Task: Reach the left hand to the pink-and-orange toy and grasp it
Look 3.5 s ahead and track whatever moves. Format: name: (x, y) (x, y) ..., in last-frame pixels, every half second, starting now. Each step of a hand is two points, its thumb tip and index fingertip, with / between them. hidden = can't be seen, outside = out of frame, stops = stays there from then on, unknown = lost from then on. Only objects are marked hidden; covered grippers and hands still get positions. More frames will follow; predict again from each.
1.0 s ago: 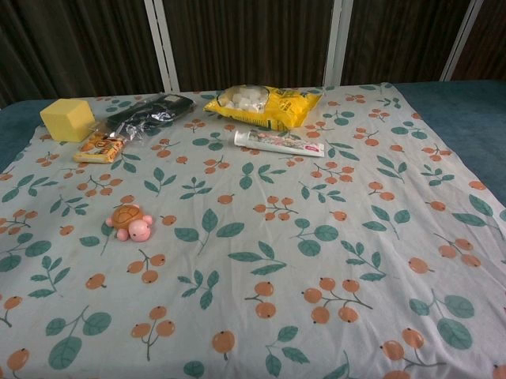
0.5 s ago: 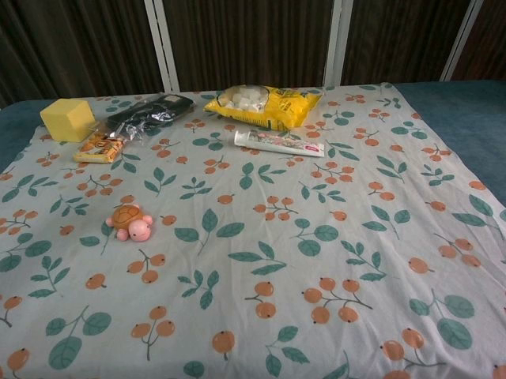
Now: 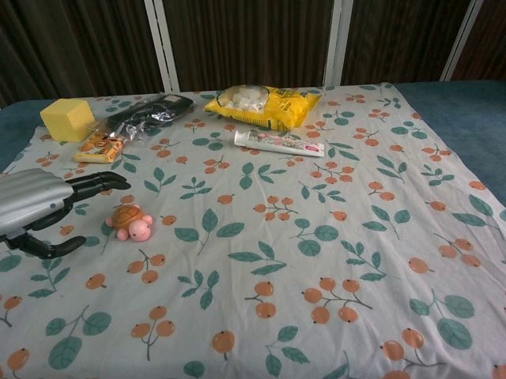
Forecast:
pink-and-orange toy turtle: (130, 223) (130, 223) (125, 231) (127, 224) (127, 227) (126, 229) (123, 230) (121, 233)
silver-and-black robot hand: (84, 239)/(129, 186) (97, 240)/(135, 205) (107, 237)/(128, 218) (117, 223)/(130, 213) (114, 226)/(142, 199) (112, 235)/(138, 213) (119, 232)/(130, 220) (122, 233)/(129, 224)

